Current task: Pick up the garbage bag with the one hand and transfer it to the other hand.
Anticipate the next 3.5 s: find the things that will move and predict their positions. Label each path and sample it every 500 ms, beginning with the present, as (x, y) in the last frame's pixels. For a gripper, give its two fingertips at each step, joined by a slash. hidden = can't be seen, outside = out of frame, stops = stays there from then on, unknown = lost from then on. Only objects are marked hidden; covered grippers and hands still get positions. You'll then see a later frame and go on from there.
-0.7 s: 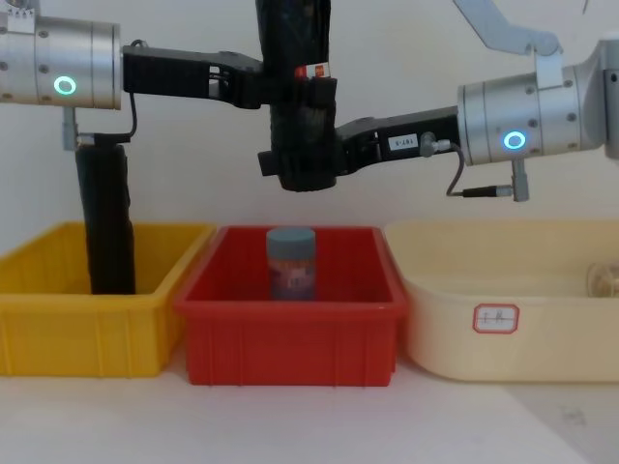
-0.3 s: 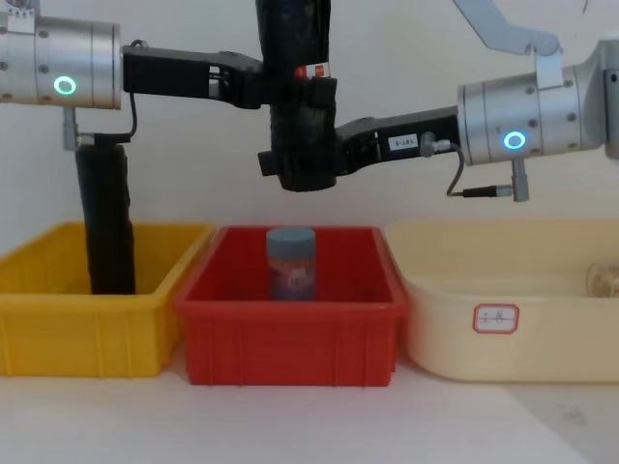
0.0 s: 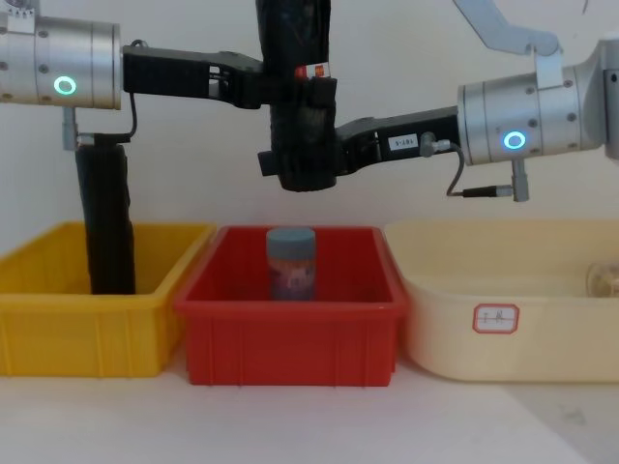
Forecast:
black garbage bag roll: (299, 79) (297, 81) (300, 79) (342, 71) (422, 65) (457, 109) (454, 185) (451, 260)
robot's right gripper: (259, 161)/(277, 148) (259, 161)/(277, 148) (262, 159)/(280, 146) (320, 141)/(340, 128) (403, 127)/(427, 117) (464, 129)/(490, 121) (469, 131)/(512, 118) (470, 132)/(520, 118)

